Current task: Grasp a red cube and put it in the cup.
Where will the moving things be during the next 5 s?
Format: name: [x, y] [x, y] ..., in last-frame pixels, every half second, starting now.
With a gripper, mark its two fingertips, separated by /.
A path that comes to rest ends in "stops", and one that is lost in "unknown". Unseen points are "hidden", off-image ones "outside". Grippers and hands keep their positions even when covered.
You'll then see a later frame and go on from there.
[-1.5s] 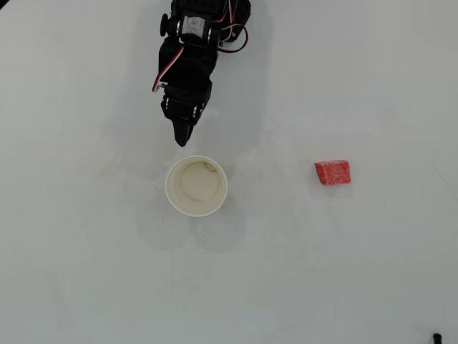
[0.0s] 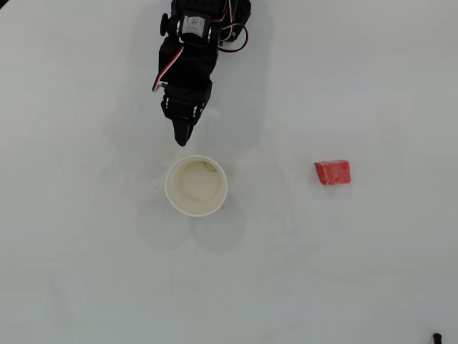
gripper: [187, 137]/[186, 138] [186, 137]/[186, 138] [190, 132]/[190, 134] [211, 124]/[213, 124] [242, 154]/[243, 154] [244, 154]/[247, 154] [252, 175]/[269, 172] [276, 178]/[295, 171] [293, 161]/[317, 148] [295, 173]/[321, 160] [299, 179]/[334, 162]

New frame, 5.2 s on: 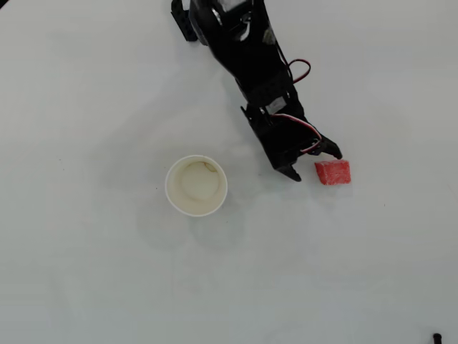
red cube: [333, 173] [334, 179] [335, 185] [327, 195] [316, 192] [307, 190] [288, 190] [263, 185] [238, 181] [219, 185] [207, 182]
gripper: [304, 182]/[339, 164] [312, 193]/[346, 175] [317, 201]/[351, 184] [316, 210]/[336, 200] [325, 200]/[340, 192] [296, 202]/[312, 196] [289, 215]/[306, 209] [260, 214]/[280, 210] [229, 198]/[248, 196] [209, 200]/[227, 201] [199, 195]/[218, 198]

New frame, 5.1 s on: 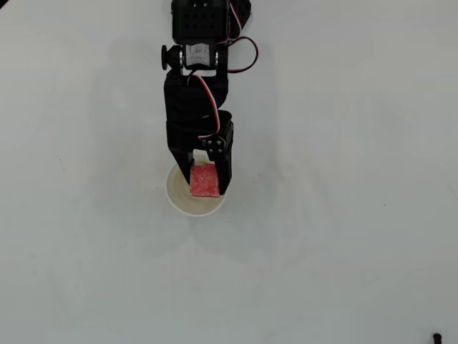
red cube: [205, 181] [195, 186] stops
gripper: [197, 194]/[216, 197] [189, 193]/[224, 199] [178, 179]/[205, 188] [162, 141]/[169, 148] [190, 121]/[191, 125] [195, 108]/[194, 118] [197, 103]/[197, 103] [198, 106]/[198, 106] [199, 102]/[199, 102] [199, 111]/[199, 111] [192, 124]/[192, 124]

